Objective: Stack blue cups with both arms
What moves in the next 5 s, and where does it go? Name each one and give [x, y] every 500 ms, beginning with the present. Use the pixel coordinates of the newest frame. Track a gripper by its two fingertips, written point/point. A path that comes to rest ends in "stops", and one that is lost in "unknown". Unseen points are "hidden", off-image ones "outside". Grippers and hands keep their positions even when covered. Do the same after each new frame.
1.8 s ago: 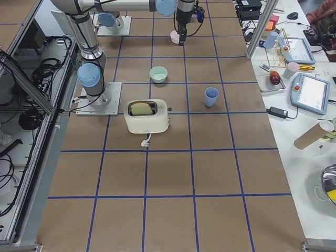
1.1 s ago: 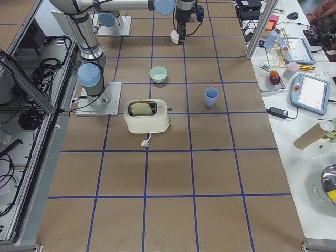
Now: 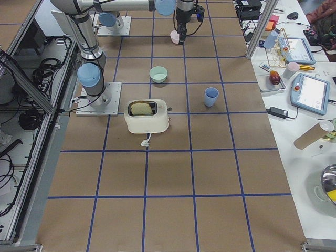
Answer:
blue cup: [211, 97] [211, 97] [211, 97] [211, 97] [211, 97] [211, 97] [211, 97] [211, 97] [209, 91] [208, 84] [206, 77]
blue cup: hidden hidden hidden hidden [191, 11] [197, 15] [194, 29] [192, 43] hidden hidden hidden
right gripper: [181, 45]/[181, 42] [185, 49]/[185, 45] [199, 65]/[199, 61] [215, 84]/[214, 79] [223, 97]/[222, 92] [219, 103]/[218, 97] [216, 102]/[216, 97] [213, 102]/[214, 98] [212, 95]/[213, 91] [212, 89]/[212, 85] [210, 82]/[211, 78]
left gripper: outside outside outside outside [191, 12]/[191, 9] [197, 16]/[197, 13] [195, 29]/[195, 26] [193, 43]/[192, 40] [194, 45]/[193, 43] [195, 48]/[194, 46] [196, 50]/[195, 47]

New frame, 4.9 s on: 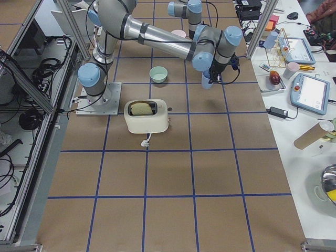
blue cup: [207, 79] [203, 71] [199, 62] [196, 54] [195, 46] [196, 38] [197, 34] [198, 38] [198, 40] stops
right gripper: [211, 83]/[212, 80] [206, 75]/[207, 72] [202, 66]/[203, 63] [198, 58]/[200, 55] [196, 50]/[198, 48] [197, 41]/[198, 39] [197, 37]/[199, 35] [198, 40]/[199, 38] [198, 41]/[199, 39] stops
left gripper: [196, 50]/[195, 48] [194, 46]/[194, 43] [193, 42]/[192, 39] [192, 40]/[192, 37] outside outside outside outside outside outside outside

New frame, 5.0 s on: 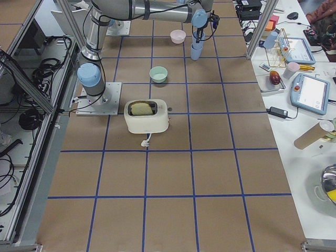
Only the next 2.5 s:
right gripper: [197, 43]/[199, 41] [198, 44]/[199, 41] [199, 45]/[200, 41] [196, 45]/[196, 42] [189, 46]/[189, 42] [183, 46]/[184, 43]

